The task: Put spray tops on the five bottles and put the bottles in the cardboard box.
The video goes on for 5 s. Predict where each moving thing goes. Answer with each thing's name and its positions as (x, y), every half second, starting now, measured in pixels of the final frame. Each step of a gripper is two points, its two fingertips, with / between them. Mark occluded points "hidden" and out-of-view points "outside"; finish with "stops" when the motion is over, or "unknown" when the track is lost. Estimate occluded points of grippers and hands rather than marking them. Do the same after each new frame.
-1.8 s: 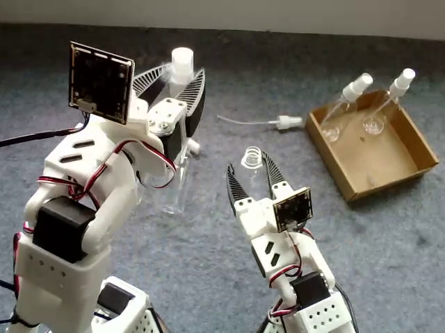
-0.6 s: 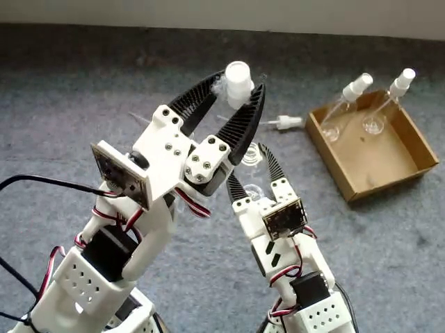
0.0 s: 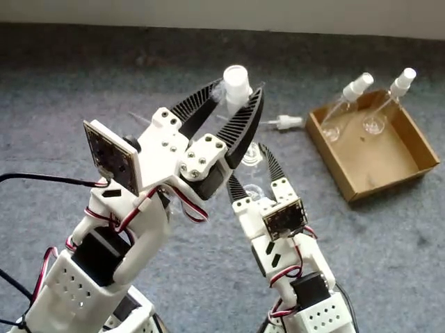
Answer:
white spray top: (237, 92) (233, 89) (229, 87) (223, 84) (227, 90) (235, 112) (239, 125) (241, 135) (244, 144) (245, 146) (246, 149)
left gripper: (222, 78)/(262, 86) (218, 75)/(257, 81) (213, 71)/(253, 76) (206, 68)/(247, 71) (209, 76)/(249, 82) (221, 98)/(254, 106) (227, 112)/(257, 120) (230, 122)/(259, 131) (233, 131)/(261, 140) (235, 133)/(263, 143) (236, 135)/(265, 145)

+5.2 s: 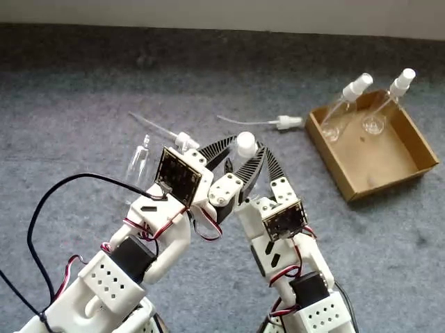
white spray top: (247, 150) (250, 149) (249, 152) (250, 155) (249, 159) (249, 162) (247, 163) (247, 164) (249, 167) (251, 171) (254, 172)
clear plastic bottle: (252, 174) (253, 174) (252, 174) (252, 175) (252, 178) (251, 181) (251, 183) stops
left gripper: (237, 135)/(266, 146) (241, 134)/(268, 146) (241, 137)/(268, 149) (244, 140)/(269, 154) (243, 143)/(267, 157) (243, 147)/(266, 160) (241, 149)/(265, 162) (238, 151)/(265, 165) (236, 155)/(267, 171) (234, 159)/(268, 178) (230, 154)/(269, 182)
right gripper: (228, 158)/(259, 142) (229, 157)/(261, 141) (228, 158)/(260, 142) (228, 159)/(260, 144) (228, 166)/(260, 150) (229, 172)/(259, 156) (229, 174)/(259, 159) (229, 175)/(260, 160) stops

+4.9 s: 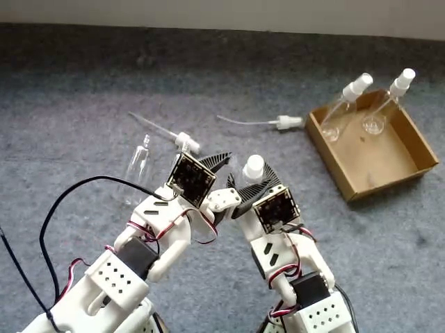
white spray top: (253, 171) (260, 173) (264, 172) (287, 168) (303, 162) (325, 135) (386, 111) (404, 107) (394, 111) (381, 122) (376, 123)
clear plastic bottle: (252, 185) (257, 187) (260, 189) (281, 186) (298, 180) (317, 156) (370, 135) (386, 128) (377, 133) (365, 141) (360, 143)
left gripper: (232, 153)/(270, 180) (219, 163)/(261, 192) (171, 167)/(216, 187) (150, 179)/(195, 188) (149, 186)/(193, 192) (149, 187)/(193, 194) (149, 187)/(193, 194) (149, 188)/(193, 195) stops
right gripper: (230, 173)/(262, 160) (238, 170)/(269, 157) (241, 172)/(275, 162) (262, 168)/(299, 163) (278, 159)/(317, 155) (297, 139)/(337, 135) (355, 113)/(392, 118) (375, 107)/(408, 115) (368, 112)/(399, 119) (358, 120)/(388, 127) (353, 121)/(385, 128)

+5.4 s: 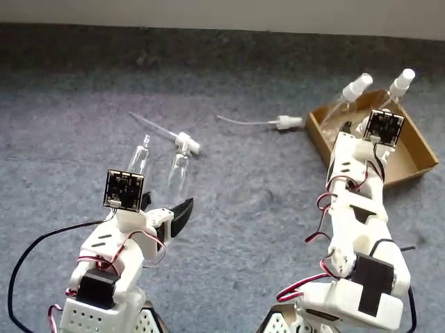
left gripper: (150, 191)/(193, 198) (150, 191)/(193, 198) (151, 191)/(193, 198) (151, 191)/(193, 198) (151, 191)/(193, 198) (151, 193)/(193, 200) (130, 189)/(174, 192) (102, 185)/(149, 183) (86, 181)/(133, 176) (81, 180)/(128, 174) (78, 180)/(126, 174)
right gripper: (349, 121)/(382, 129) (352, 120)/(390, 133) (353, 121)/(391, 135) (351, 124)/(390, 138) (348, 128)/(390, 140) (352, 139)/(392, 149) (324, 151)/(364, 154) (289, 163)/(328, 157) (234, 175)/(271, 163) (203, 175)/(239, 166) (179, 179)/(213, 174)

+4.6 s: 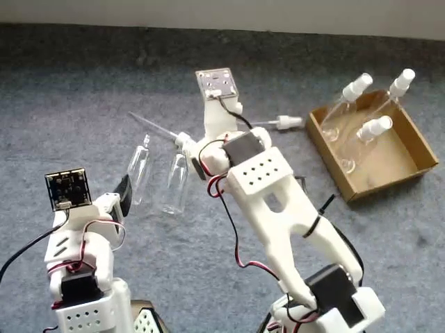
clear plastic bottle: (178, 180) (178, 180) (185, 187) (205, 188) (241, 180) hidden hidden hidden hidden (273, 202) (284, 186)
right gripper: (198, 174)/(234, 166) (174, 180)/(208, 176) (178, 186)/(204, 182) (195, 186)/(216, 182) (230, 179)/(252, 173) (262, 194)/(285, 187) (265, 212)/(289, 204) (265, 220)/(288, 211) (259, 213)/(281, 204) (258, 202)/(283, 193) (266, 184)/(296, 177)

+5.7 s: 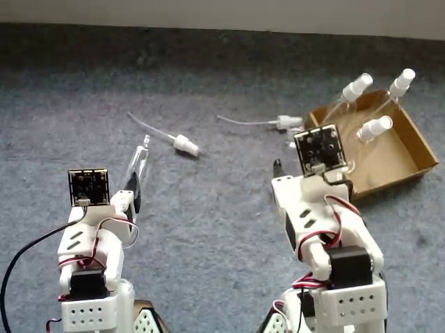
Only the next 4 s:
clear plastic bottle: (300, 164) (305, 174) (299, 179) (300, 179) (297, 182) stops
left gripper: (92, 173)/(135, 171) (99, 155)/(109, 155) (128, 164)/(138, 178) (127, 161)/(144, 177) (139, 149)/(151, 174) (155, 145)/(164, 175) (170, 142)/(178, 176) (182, 140)/(188, 177) (187, 135)/(190, 152)
right gripper: (277, 159)/(315, 154) (284, 169)/(321, 166) (279, 172)/(315, 170) (279, 172)/(316, 170) (277, 174)/(313, 171) stops

